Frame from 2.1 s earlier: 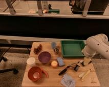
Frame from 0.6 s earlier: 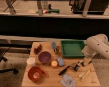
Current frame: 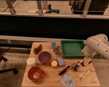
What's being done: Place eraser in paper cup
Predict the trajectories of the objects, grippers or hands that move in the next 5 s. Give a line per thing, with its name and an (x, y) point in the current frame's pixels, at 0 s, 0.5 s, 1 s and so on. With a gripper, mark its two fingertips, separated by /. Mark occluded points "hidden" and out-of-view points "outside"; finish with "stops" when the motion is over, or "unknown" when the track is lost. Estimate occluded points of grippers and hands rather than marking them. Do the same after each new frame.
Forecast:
robot's right gripper: (85, 64)/(82, 52) (85, 64)/(82, 52) (85, 64)/(82, 52) (85, 64)/(82, 51) (87, 64)/(84, 52) (88, 65)/(85, 53) (88, 65)/(85, 54) (90, 66)/(87, 55) (90, 68)/(87, 56) (90, 69)/(86, 57) (90, 69)/(86, 58)

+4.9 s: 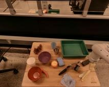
black eraser: (85, 63) (85, 63) (85, 63) (85, 63) (85, 63) (85, 63) (85, 63) (85, 63) (85, 63) (85, 62) (84, 61)
robot's right gripper: (90, 69)/(86, 58) (90, 69)/(85, 58) (89, 69)/(85, 58) (89, 68)/(84, 58) (89, 68)/(85, 58) (89, 68)/(84, 59) (87, 67)/(85, 61) (86, 64)/(86, 63) (86, 63)/(86, 62) (87, 62)/(86, 61) (85, 61)/(85, 60)

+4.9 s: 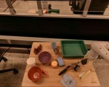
black eraser: (85, 61) (80, 62) (76, 63) (71, 65) (67, 66) (64, 66) (62, 65) (59, 66) (55, 67) (53, 68) (50, 69)
robot's right gripper: (86, 61)/(85, 60) (83, 61)/(82, 60) (77, 62)/(76, 62) (72, 64)/(72, 63) (68, 66)/(67, 65) (64, 66)/(64, 66) (62, 65)/(61, 64) (58, 65)/(58, 64) (55, 67)/(54, 67) (53, 68)/(53, 67) (50, 69)/(49, 68)

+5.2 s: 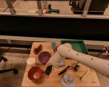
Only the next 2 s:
black eraser: (49, 70) (45, 71) (41, 71) (37, 70) (34, 69)
robot's right gripper: (48, 70)/(48, 69) (45, 71)/(44, 70) (40, 71)/(40, 70) (37, 70)/(36, 69) (34, 68)/(33, 68)

